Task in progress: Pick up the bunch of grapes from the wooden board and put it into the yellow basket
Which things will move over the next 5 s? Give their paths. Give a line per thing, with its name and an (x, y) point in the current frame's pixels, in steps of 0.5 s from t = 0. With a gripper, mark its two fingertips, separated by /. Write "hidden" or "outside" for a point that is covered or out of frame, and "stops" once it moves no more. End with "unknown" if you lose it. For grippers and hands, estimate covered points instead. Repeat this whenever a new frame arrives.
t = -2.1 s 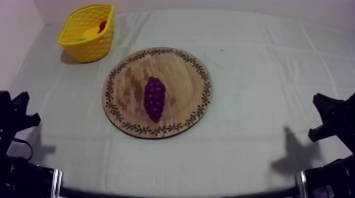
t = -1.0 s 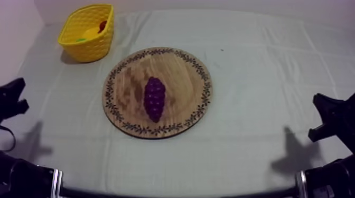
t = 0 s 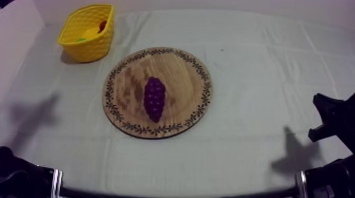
purple bunch of grapes: (155, 99) (155, 99) (155, 99) (155, 99) (155, 99) (155, 99) (155, 99) (155, 99) (155, 99) (151, 98) (126, 84)
robot's left gripper: outside outside (120, 18)/(120, 18) (123, 39)/(132, 40) (105, 55)/(147, 59) (116, 78)/(157, 84) (128, 86)/(166, 90) (136, 93)/(173, 98) (140, 95)/(172, 99) (146, 93)/(167, 96) (127, 78)/(148, 83)

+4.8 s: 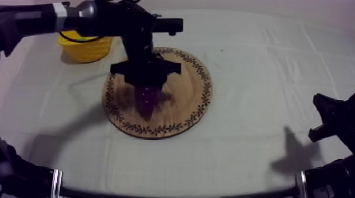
purple bunch of grapes: (146, 96) (94, 66) (60, 31) (76, 18) (89, 20) (90, 29) (93, 33) stops
robot's left gripper: (140, 85)/(161, 89) (93, 68)/(114, 72) (59, 23)/(78, 24) (74, 4)/(91, 2) (90, 22)/(105, 21) (82, 23)/(107, 20) (66, 7)/(87, 2) outside outside (7, 60)/(7, 60) (26, 90)/(26, 90)

